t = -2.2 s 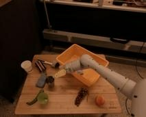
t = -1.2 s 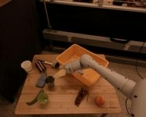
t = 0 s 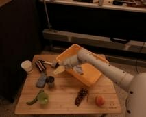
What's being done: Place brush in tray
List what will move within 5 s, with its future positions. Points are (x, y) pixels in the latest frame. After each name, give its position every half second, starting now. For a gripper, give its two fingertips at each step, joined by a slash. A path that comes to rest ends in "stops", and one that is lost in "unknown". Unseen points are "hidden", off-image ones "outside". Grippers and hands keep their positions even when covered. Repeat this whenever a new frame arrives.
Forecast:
robot's right gripper: (53, 72)/(58, 63) (49, 58)/(54, 49) (48, 57)/(52, 46) (50, 63)/(54, 52) (50, 64)/(54, 54) (50, 67)/(54, 57) stops

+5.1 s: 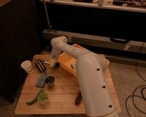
white-handled brush: (51, 64) (51, 64) (51, 64) (51, 64) (51, 64) (50, 63) (51, 61) (52, 57) (54, 53) (56, 49) (58, 46)
orange plastic tray: (83, 64) (83, 64) (83, 64) (83, 64) (83, 64) (83, 64) (83, 64) (84, 64) (85, 64) (86, 64) (87, 65)
robot's right gripper: (50, 66)/(54, 56) (50, 64)/(53, 53) (47, 65)/(50, 55) (48, 68)/(51, 58) (50, 68)/(53, 61) (51, 65)/(51, 63) (52, 64)/(52, 64) (58, 60)/(58, 59) (58, 56)/(59, 56) (59, 51)/(59, 50) (64, 49)/(64, 48)

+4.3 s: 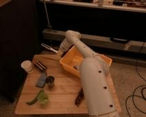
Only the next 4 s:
white-handled brush: (55, 51) (57, 48) (60, 44) (62, 44) (64, 44) (70, 51) (77, 60) (83, 67) (83, 68)
robot's right gripper: (58, 53)/(58, 52) (62, 49)/(63, 49) (63, 47)/(63, 46) (61, 45)/(62, 45) (65, 46)/(65, 46) (73, 52)/(73, 52) (81, 60)/(81, 60) (84, 69)/(84, 68) (83, 71)/(86, 67)

